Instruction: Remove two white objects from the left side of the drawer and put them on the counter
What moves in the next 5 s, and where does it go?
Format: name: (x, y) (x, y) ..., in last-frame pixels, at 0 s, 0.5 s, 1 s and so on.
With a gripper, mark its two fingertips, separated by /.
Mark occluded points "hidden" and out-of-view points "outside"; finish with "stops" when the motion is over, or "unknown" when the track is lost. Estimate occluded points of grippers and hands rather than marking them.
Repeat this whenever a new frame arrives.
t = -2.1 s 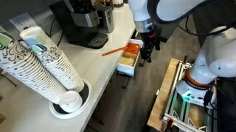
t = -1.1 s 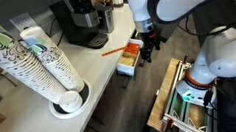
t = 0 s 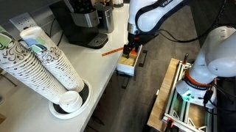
gripper: (135, 52)/(127, 58) (133, 54)/(126, 59) (134, 54)/(126, 59) (135, 57)/(126, 59) (132, 60)/(124, 61) (131, 60)/(123, 61) (131, 60)/(124, 60) (129, 60)/(124, 60) (129, 60)/(125, 60) (128, 59)/(127, 59) (128, 58)/(127, 58)

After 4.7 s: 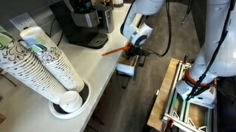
gripper: (128, 59)/(127, 59) (128, 58)/(126, 58) (132, 58)/(125, 56) (131, 58)/(126, 57) (132, 62)/(127, 60) (130, 62)/(129, 61) (130, 61)/(128, 60) (130, 59)/(129, 59) (130, 59)/(129, 58) (131, 60)/(129, 59) (133, 60)/(127, 58)

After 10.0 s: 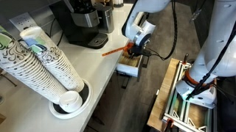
gripper: (131, 58)/(130, 58) (132, 61)/(127, 60) (129, 62)/(129, 62) (130, 61)/(129, 61) (131, 58)/(129, 57) (132, 63)/(125, 62) (130, 64)/(126, 63) (129, 64)/(128, 63) (130, 63)/(128, 63) (132, 63)/(126, 61) (131, 63)/(129, 62)

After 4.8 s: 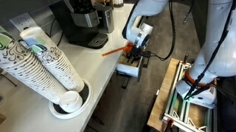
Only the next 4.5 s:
thin white utensil: (130, 62) (130, 62) (130, 62) (131, 59) (130, 55) (124, 52) (119, 49) (115, 48) (114, 50) (114, 50)
gripper: (132, 63)/(128, 62) (130, 63)/(129, 62) (130, 61)/(129, 61) (131, 57)/(130, 57) (131, 49)/(131, 49) (126, 44)/(126, 44) (119, 41)/(118, 41) (118, 45)/(116, 43) (121, 42)/(115, 37) (124, 43)/(114, 40)

